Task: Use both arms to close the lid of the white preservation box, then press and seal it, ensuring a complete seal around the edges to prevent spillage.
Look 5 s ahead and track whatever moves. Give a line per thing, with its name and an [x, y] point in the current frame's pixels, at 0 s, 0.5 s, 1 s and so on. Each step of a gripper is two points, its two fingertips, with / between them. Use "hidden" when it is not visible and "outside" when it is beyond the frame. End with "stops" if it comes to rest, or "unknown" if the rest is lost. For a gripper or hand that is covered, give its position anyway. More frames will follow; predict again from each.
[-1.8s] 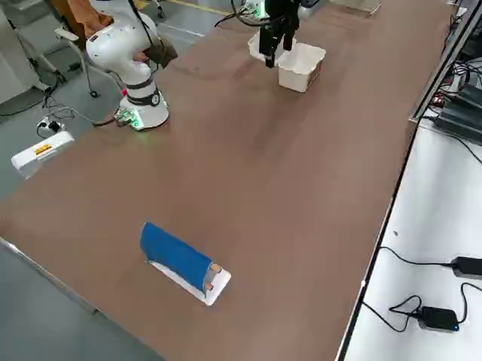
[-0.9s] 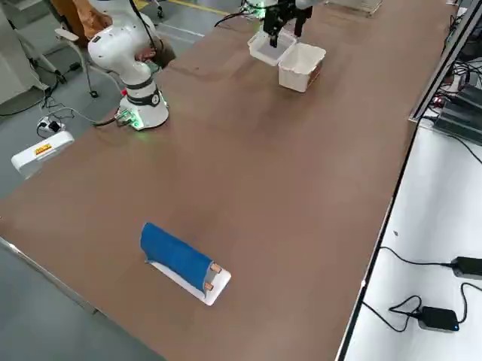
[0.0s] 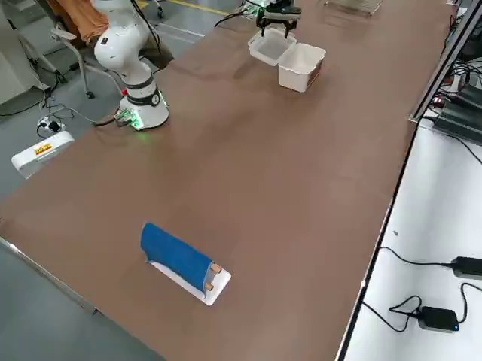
translucent white box lid: [272, 46] [272, 46] [272, 46] [272, 46] [272, 46] [273, 46] [274, 46] [275, 43] [280, 43] [285, 44] [290, 45]
left gripper: [262, 36]/[286, 38] [255, 35]/[276, 37] [247, 34]/[266, 36] [251, 37]/[263, 39] [254, 38]/[262, 40] [256, 37]/[262, 38] [259, 36]/[261, 37] [263, 32]/[266, 32] [276, 33]/[278, 33] [291, 35]/[293, 35] [305, 37]/[307, 37]

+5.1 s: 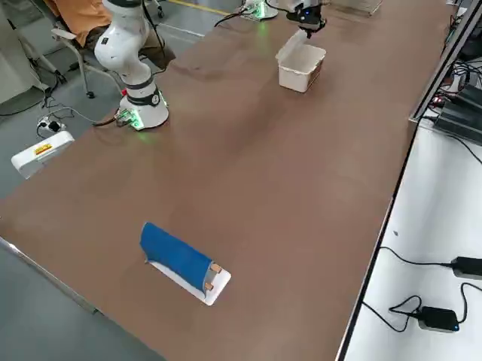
translucent white box lid: [291, 45] [299, 50] [304, 53] stops
left gripper: [308, 38]/[310, 38] [317, 40]/[321, 41] [319, 44]/[323, 45] [312, 50]/[313, 50] stops
right gripper: outside outside outside [339, 23]/[341, 23] [329, 31]/[331, 31] [322, 37]/[324, 37] [320, 40]/[322, 40] [319, 41]/[321, 41] stops

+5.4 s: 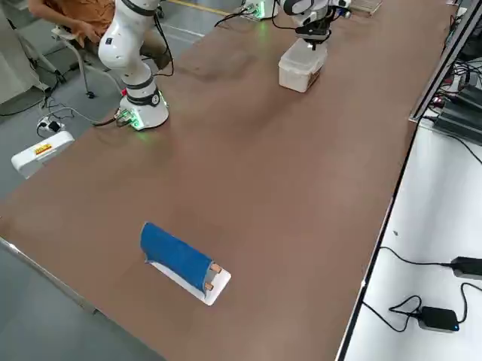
left gripper: [313, 50]/[315, 50] [313, 50]/[315, 50] [313, 50]/[316, 50] [313, 50]/[315, 50] [313, 50]/[315, 50] [313, 50]/[315, 50] [313, 51]/[316, 51] [314, 51]/[316, 51] [315, 52]/[317, 52] [313, 59]/[315, 59] [309, 64]/[311, 64]

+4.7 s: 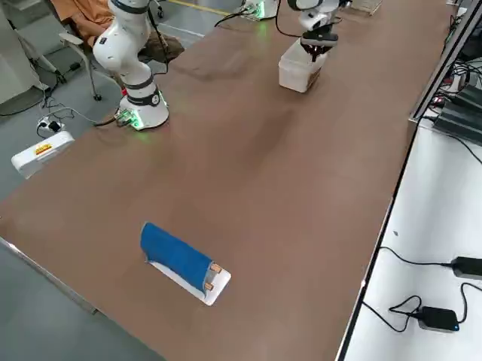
left gripper: [313, 62]/[315, 62] [306, 66]/[308, 66] [299, 70]/[302, 70] [296, 72]/[299, 72] [295, 71]/[297, 71] [294, 69]/[296, 69] [294, 70]/[296, 70] [293, 70]/[296, 70] [293, 70]/[295, 70] [293, 70]/[295, 70] [297, 68]/[300, 68]
right gripper: [319, 35]/[322, 35] [316, 40]/[319, 40] [314, 45]/[316, 45] [313, 47]/[315, 47] [313, 47]/[315, 47] [313, 47]/[315, 47] [313, 47]/[315, 47] [312, 48]/[314, 48] [312, 48]/[314, 48] [311, 48]/[313, 48] [315, 46]/[318, 46]

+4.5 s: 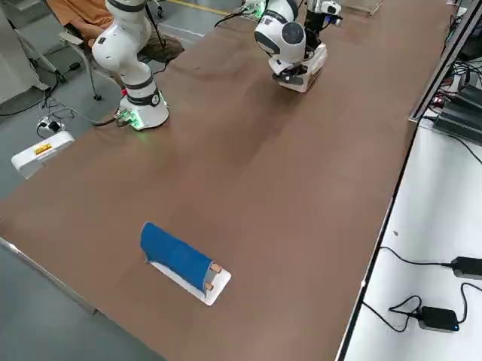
left gripper: [293, 70]/[295, 70] [297, 68]/[300, 68] [302, 67]/[304, 67] [312, 63]/[314, 64] [324, 60]/[325, 61] [326, 61]/[327, 63] [321, 65]/[323, 67] [320, 65]/[321, 67] stops

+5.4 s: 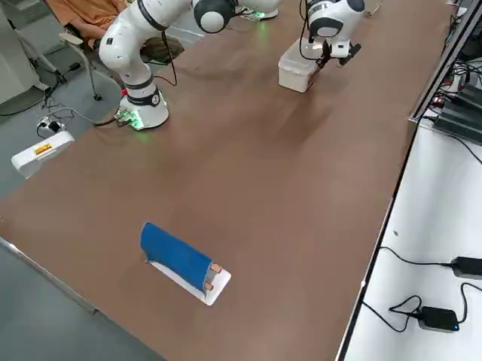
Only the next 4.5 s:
left gripper: [316, 62]/[318, 64] [316, 62]/[317, 64] [316, 62]/[317, 64] [315, 62]/[317, 64] [315, 62]/[316, 63] [317, 61]/[319, 62] [318, 57]/[327, 51] [320, 53]/[334, 40] [296, 54]/[314, 38] [271, 56]/[291, 38]

